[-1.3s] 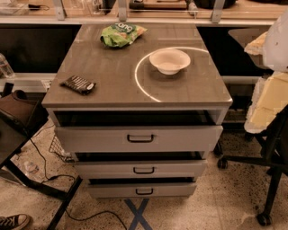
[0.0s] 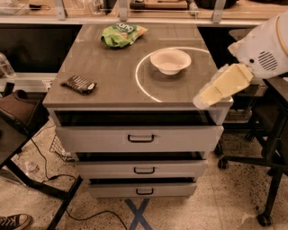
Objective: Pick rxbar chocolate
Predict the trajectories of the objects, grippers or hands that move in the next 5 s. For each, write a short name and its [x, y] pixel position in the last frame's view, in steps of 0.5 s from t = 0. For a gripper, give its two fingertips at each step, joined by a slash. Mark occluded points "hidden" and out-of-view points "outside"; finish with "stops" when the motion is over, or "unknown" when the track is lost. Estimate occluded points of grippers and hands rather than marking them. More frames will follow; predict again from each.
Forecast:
robot gripper with yellow fingers: [198, 104]/[230, 48] [183, 100]/[218, 47] [168, 96]/[206, 47] [150, 92]/[191, 46] [125, 86]/[168, 46] [100, 80]/[145, 45] [86, 82]/[130, 49] [78, 86]/[120, 53] [69, 91]/[108, 56] [63, 95]/[99, 61] [62, 95]/[92, 68]

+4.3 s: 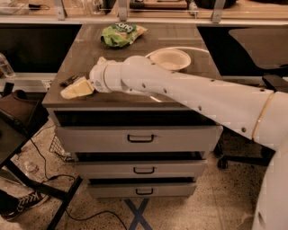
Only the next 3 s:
black chocolate RXBAR: [78, 85] [78, 85] [78, 84] [77, 84] [78, 75] [80, 62] [82, 49]
robot gripper with yellow fingers: [63, 94]/[101, 59] [62, 95]/[94, 66] [63, 92]/[87, 70] [66, 87]/[81, 73] [69, 76]/[80, 66] [71, 64]/[82, 53] [73, 51]/[85, 40]

